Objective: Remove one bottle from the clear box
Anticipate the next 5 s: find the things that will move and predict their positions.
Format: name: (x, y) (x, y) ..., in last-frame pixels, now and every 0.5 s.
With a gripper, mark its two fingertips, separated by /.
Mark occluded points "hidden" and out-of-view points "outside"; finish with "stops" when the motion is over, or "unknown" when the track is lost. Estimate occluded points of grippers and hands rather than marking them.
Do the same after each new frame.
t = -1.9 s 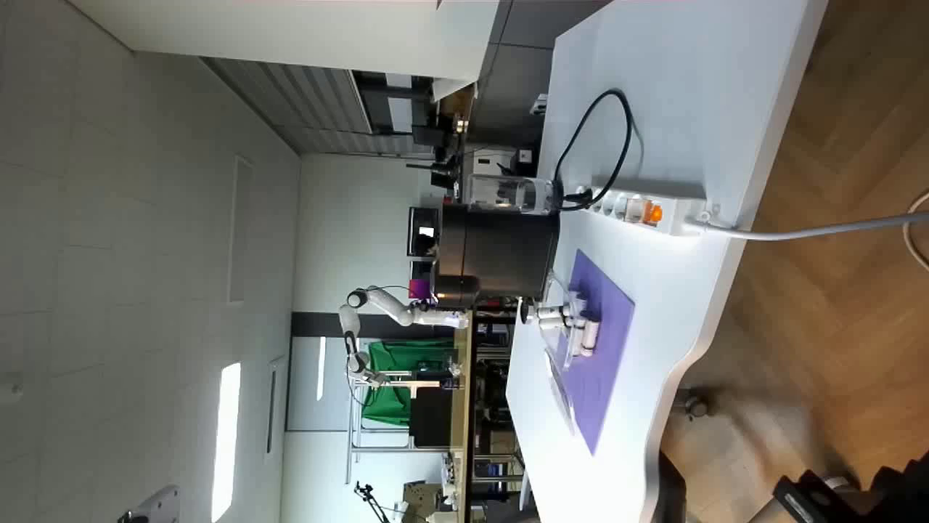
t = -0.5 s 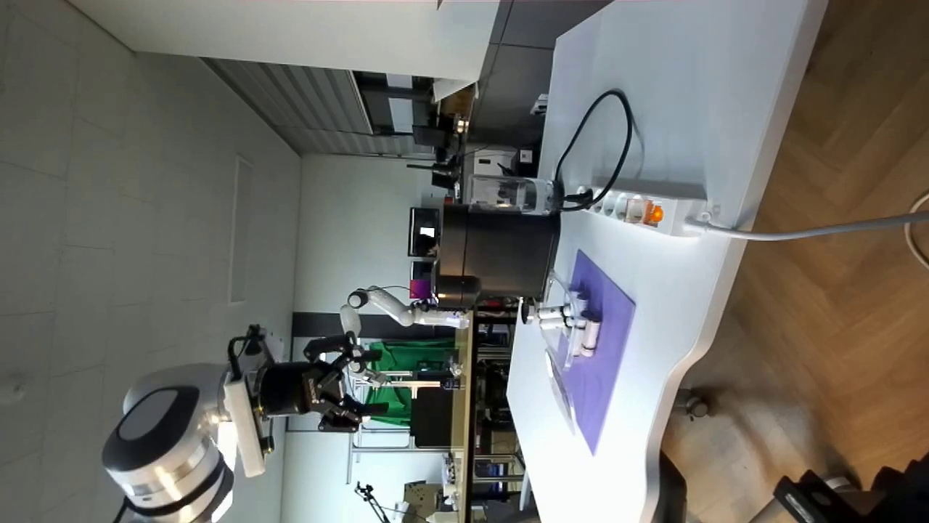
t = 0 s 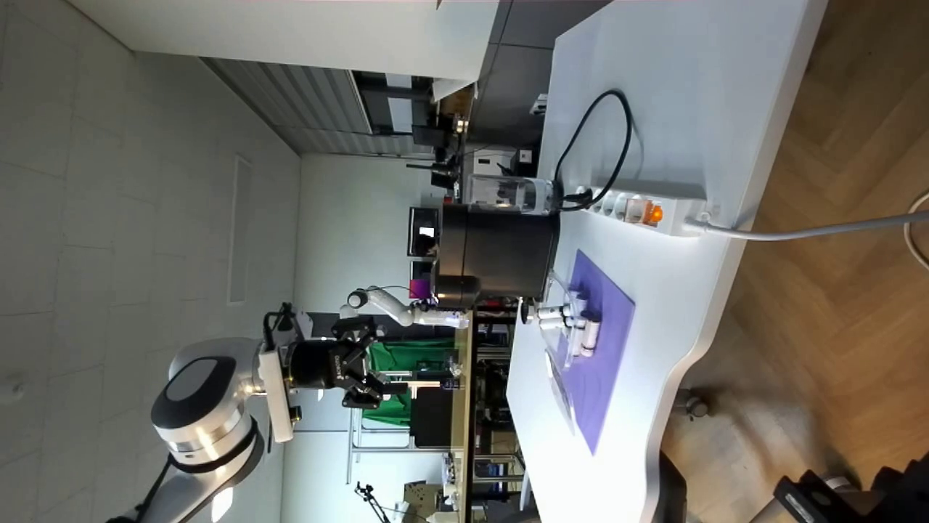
gripper: (402, 336)/(407, 384) (399, 338)/(403, 386) (402, 317)/(407, 365) (440, 272)/(444, 315) (488, 275)/(492, 314) (521, 275)/(525, 313) (534, 277)/(536, 316) (539, 279)/(541, 317) (541, 281)/(543, 319) (538, 277)/(543, 315) (545, 284)/(547, 312)

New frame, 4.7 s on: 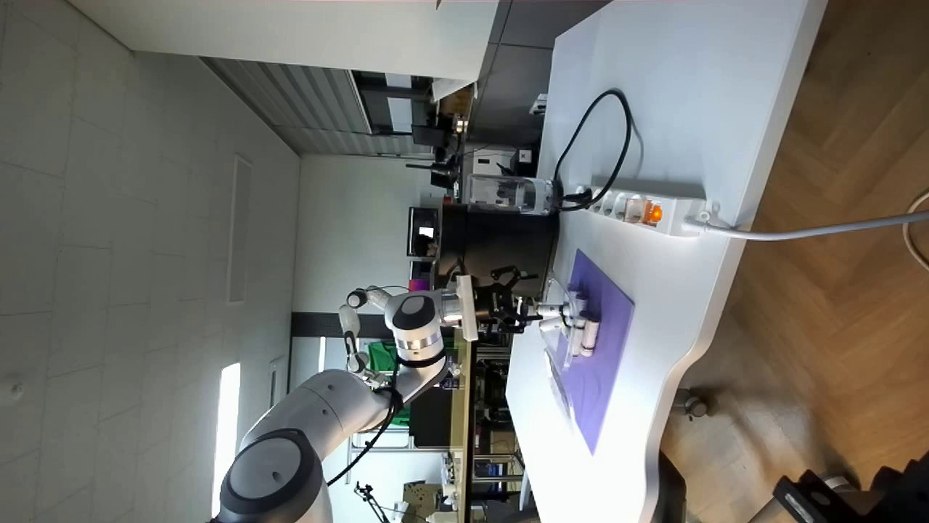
small white bottle: (553, 311) (553, 310) (553, 308) (553, 308) (553, 307) (551, 305) (537, 305) (484, 297) (505, 262) (542, 254) (567, 255)
gripper: (539, 277)/(543, 315) (546, 289)/(548, 311) (547, 304)/(548, 306) (547, 297)/(548, 316) (543, 287)/(545, 321) (548, 293)/(549, 307) (533, 300)/(533, 311) (476, 292)/(478, 303) (493, 246)/(492, 258) (543, 245)/(541, 257) (568, 242)/(567, 255)

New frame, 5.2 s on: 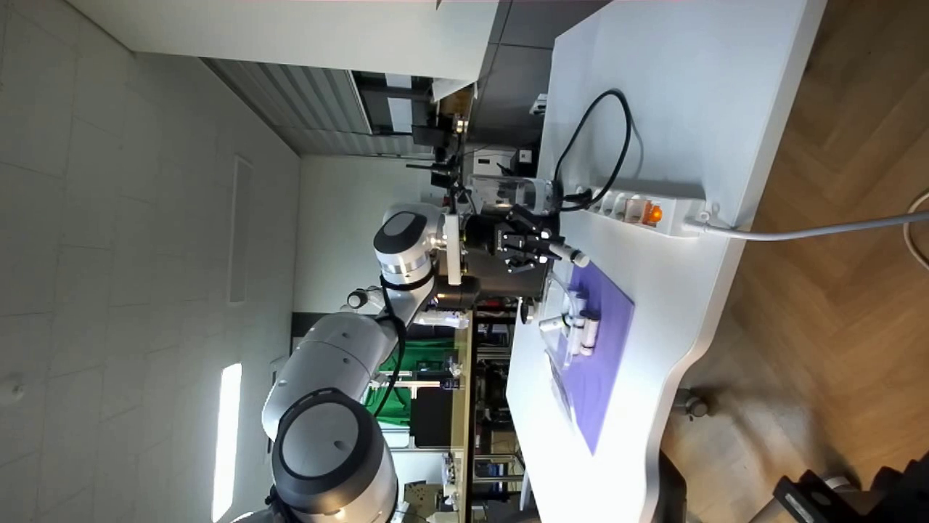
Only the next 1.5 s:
small white bottle: (569, 253) (592, 256) (619, 261) (616, 252)
gripper: (566, 241)/(565, 254) (586, 244)/(584, 258) (621, 248)/(619, 262) (618, 236)/(617, 250)

